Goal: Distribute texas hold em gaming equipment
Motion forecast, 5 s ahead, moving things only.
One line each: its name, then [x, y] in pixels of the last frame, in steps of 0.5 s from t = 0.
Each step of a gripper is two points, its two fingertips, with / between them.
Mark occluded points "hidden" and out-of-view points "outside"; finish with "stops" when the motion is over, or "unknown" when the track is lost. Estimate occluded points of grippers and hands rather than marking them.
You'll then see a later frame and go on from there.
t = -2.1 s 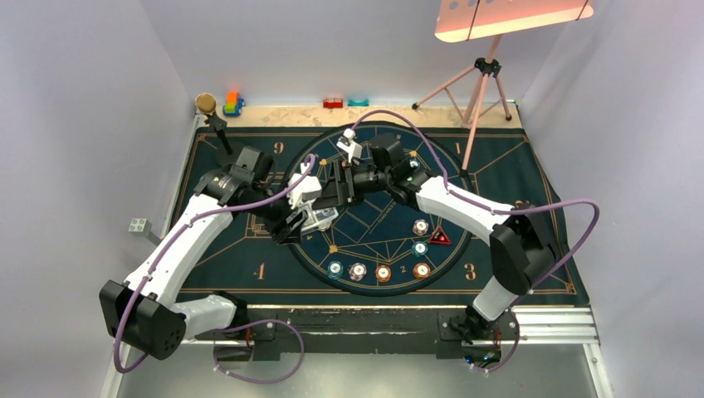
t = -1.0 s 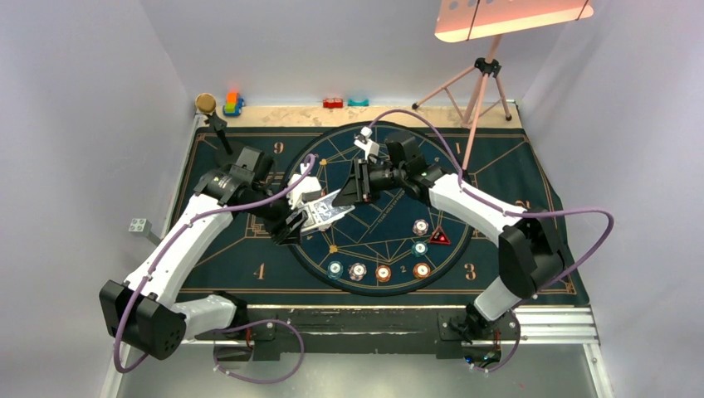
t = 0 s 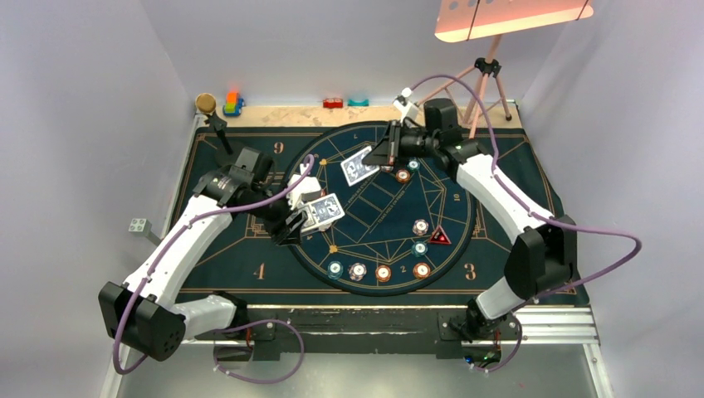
blue-backed playing card: [360, 166] [370, 132] [376, 146] stops
blue-backed playing card: [323, 210] [323, 210] [323, 210] [323, 210] [324, 209] [324, 208] [324, 207] [330, 203] [341, 196] [346, 193] [346, 194]
right gripper: [362, 162]/[364, 164] [373, 128]/[375, 130] [378, 128]/[389, 139] [366, 132]/[379, 141] [350, 150]/[360, 155] [340, 171]/[348, 175] [330, 192]/[336, 195] [332, 199]/[336, 201] [344, 192]/[347, 194] [348, 187]/[351, 189] [352, 183]/[354, 186]

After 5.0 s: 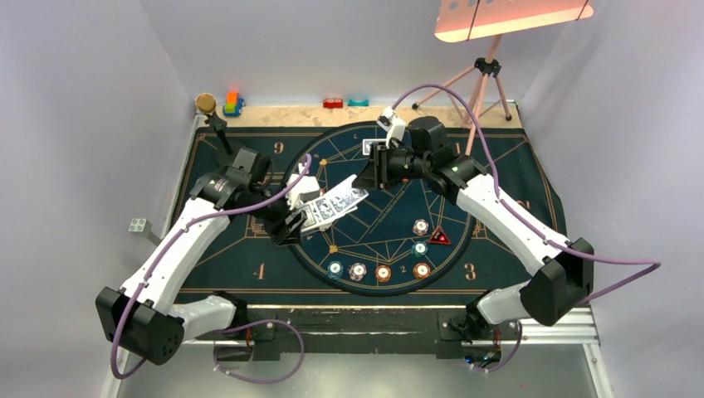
blue-backed playing card: [347, 194] [342, 198] [362, 190] [406, 193] [439, 218] [444, 229] stops
right gripper: [352, 184]/[354, 186] [357, 178]/[360, 180] [374, 175]/[376, 177] [419, 182]/[421, 184] [452, 211]/[454, 213] [461, 206]/[466, 226] [392, 188]/[402, 203] [334, 182]/[342, 188] [335, 188]/[342, 192] [339, 197]/[342, 199] [343, 199]/[345, 201]

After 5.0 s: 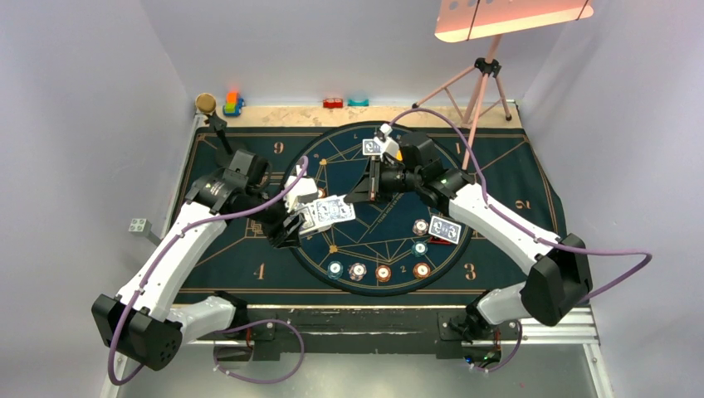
blue-backed playing card: [334, 210] [338, 205] [347, 178] hidden hidden hidden hidden hidden hidden hidden hidden
right gripper: [343, 199]/[345, 201] [345, 191]/[348, 194] [356, 165]/[358, 168] [324, 173]/[326, 175] [302, 177]/[305, 181] [299, 169]/[306, 179] [300, 167]/[309, 181] [314, 187]/[322, 194] [326, 204]/[333, 206] stops

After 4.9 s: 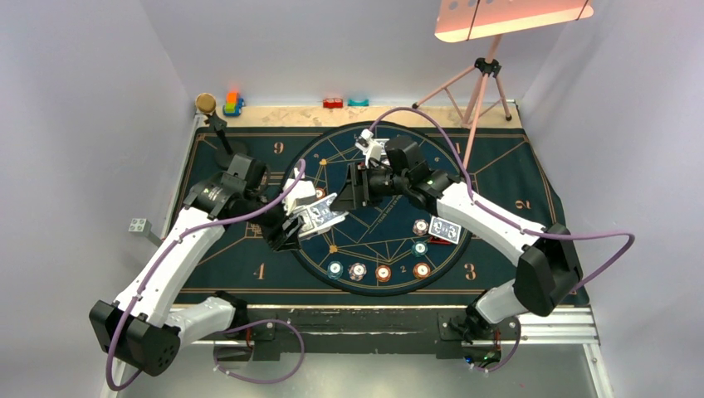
blue-backed playing card: [326, 211] [327, 208] [331, 205] [334, 200] [336, 193] [351, 167] [363, 137] [372, 135] [375, 144] stops
right gripper: [329, 208]/[332, 209] [332, 203]/[335, 206] [338, 197]/[340, 199] [341, 191]/[343, 193] [346, 181]/[348, 184] [362, 157]/[364, 159] [374, 129]/[376, 131] [380, 122]/[386, 130] [381, 123]/[394, 138] [341, 151]/[354, 159] [329, 196]/[337, 200]

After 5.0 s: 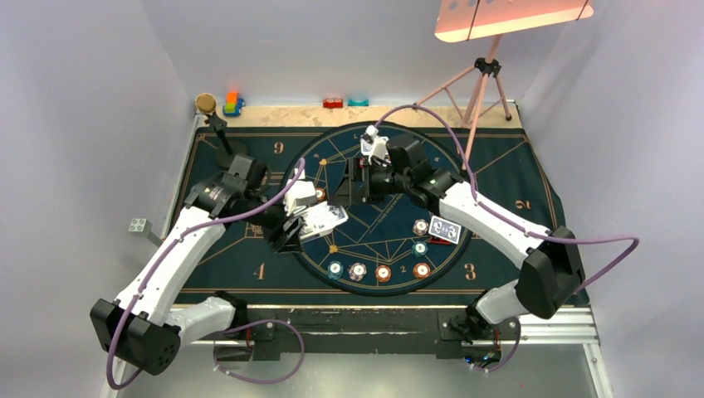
blue-backed playing card: [328, 214] [328, 214] [329, 212] [333, 209] [336, 204] [339, 199] [356, 189] [418, 206] [445, 222] stops
right gripper: [328, 200]/[336, 204] [328, 208]/[333, 209] [331, 208]/[335, 210] [336, 203]/[340, 205] [340, 198]/[343, 200] [343, 191]/[346, 193] [362, 180]/[364, 182] [425, 201]/[428, 203] [453, 218]/[456, 223] [457, 214]/[461, 225] [456, 206]/[465, 228]

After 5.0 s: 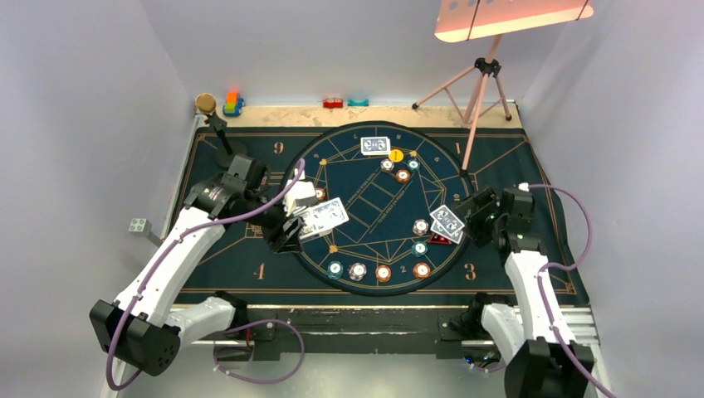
blue-backed playing card: [329, 214] [329, 214] [329, 213] [329, 212] [332, 207] [341, 197] [362, 182] [392, 185] [385, 187] [381, 186] [377, 186]
right gripper: [455, 206]/[465, 229] [352, 185]/[362, 192] [337, 198]/[345, 202] [333, 208]/[337, 209] [337, 204]/[340, 207] [346, 192]/[348, 194] [364, 177]/[366, 179] [390, 181]/[393, 183] [364, 187]/[369, 187] [359, 186]/[366, 185] [354, 185]/[363, 183]

